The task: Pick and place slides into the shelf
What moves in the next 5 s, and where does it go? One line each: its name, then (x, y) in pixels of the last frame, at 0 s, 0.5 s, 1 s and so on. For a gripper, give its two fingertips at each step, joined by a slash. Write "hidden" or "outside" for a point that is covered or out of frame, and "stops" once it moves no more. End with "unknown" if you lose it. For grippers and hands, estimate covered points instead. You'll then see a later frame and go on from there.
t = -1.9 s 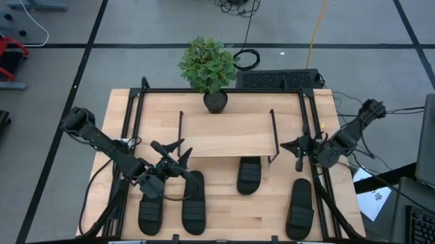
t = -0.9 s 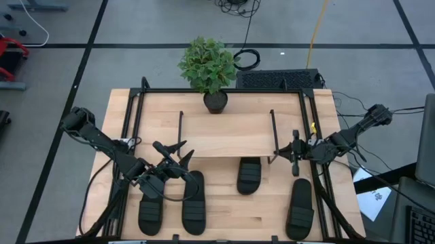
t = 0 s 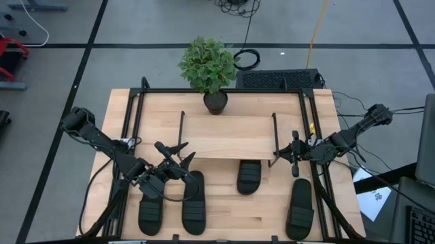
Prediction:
robot's right gripper: (274, 154)/(274, 154) (276, 144)/(276, 144) (279, 134)/(279, 134) (277, 138)/(277, 138) (272, 181)/(272, 181) (271, 198)/(271, 198) (259, 200)/(259, 200) (254, 188)/(254, 188) (253, 183)/(253, 183) (254, 201)/(254, 201) (249, 199)/(249, 199)

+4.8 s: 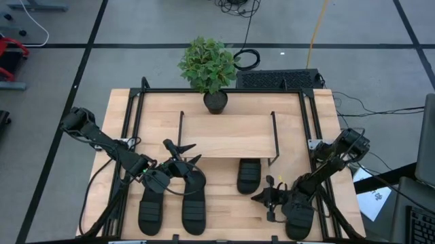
robot's left gripper: (197, 144)/(202, 154) (198, 146)/(203, 156) (198, 146)/(203, 157) (198, 146)/(203, 157) (199, 153)/(203, 164) (202, 174)/(202, 186) (190, 195)/(188, 208) (196, 215)/(197, 228) (198, 217)/(199, 229) (195, 211)/(197, 223) (190, 209)/(192, 220)
robot's right gripper: (251, 199)/(251, 199) (249, 192)/(249, 192) (250, 188)/(250, 188) (250, 203)/(250, 203) (267, 177)/(267, 177) (282, 150)/(282, 150) (286, 144)/(286, 144) (285, 145)/(285, 145) (285, 147)/(285, 147) stops

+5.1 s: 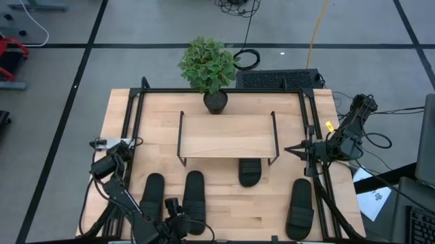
black slide sandal: (194, 203) (194, 203) (194, 203) (194, 203) (194, 203) (194, 202) (194, 202) (194, 202) (194, 202) (196, 198) (197, 194)
robot's left gripper: (189, 209)/(192, 220) (190, 212)/(192, 223) (199, 219)/(200, 223) (199, 225)/(199, 227) (195, 221)/(196, 230) (195, 218)/(196, 234) (194, 210)/(194, 223) (191, 208)/(193, 225) (193, 203)/(194, 219) (191, 194)/(192, 208) (196, 197)/(196, 199)

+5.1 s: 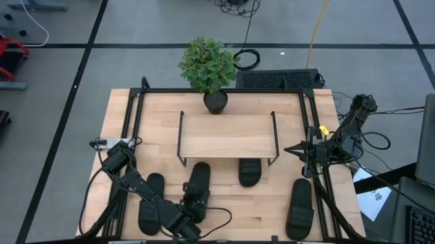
black slide sandal: (198, 193) (206, 185) (214, 176) (221, 169) (221, 169) (222, 169) (222, 169) (222, 169) (222, 169) stops
robot's left gripper: (198, 197)/(198, 199) (214, 183)/(214, 184) (220, 172)/(220, 172) (222, 169)/(222, 172) (223, 170)/(225, 181) (221, 181)/(223, 193) (221, 213)/(221, 214) (224, 205)/(224, 206) (223, 202)/(223, 202) (223, 198)/(223, 198) (223, 194)/(223, 194)

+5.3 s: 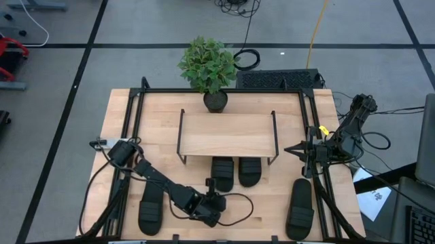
robot's left gripper: (224, 197)/(224, 197) (223, 192)/(223, 192) (222, 199)/(222, 199) (209, 189)/(209, 189) (200, 165)/(200, 165) (177, 154)/(177, 154) (175, 152)/(175, 152) (175, 154)/(176, 154) stops
robot's right gripper: (285, 150)/(285, 150) (285, 150)/(285, 150) (285, 150)/(285, 150) (285, 150)/(285, 150) (286, 155)/(286, 155) (286, 155)/(286, 155) (287, 145)/(287, 145) (296, 120)/(296, 120) (298, 132)/(299, 131) (309, 172)/(309, 171) (295, 190)/(295, 190)

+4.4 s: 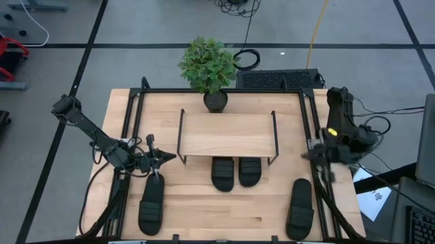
robot's right gripper: (302, 155)/(302, 155) (303, 194)/(303, 194) (274, 178)/(274, 178) (286, 181)/(286, 180) (292, 188)/(290, 183) (292, 205)/(291, 198) (298, 213)/(297, 208) (300, 212)/(299, 207) (299, 218)/(298, 212) (300, 221)/(298, 217) (300, 221)/(300, 221)

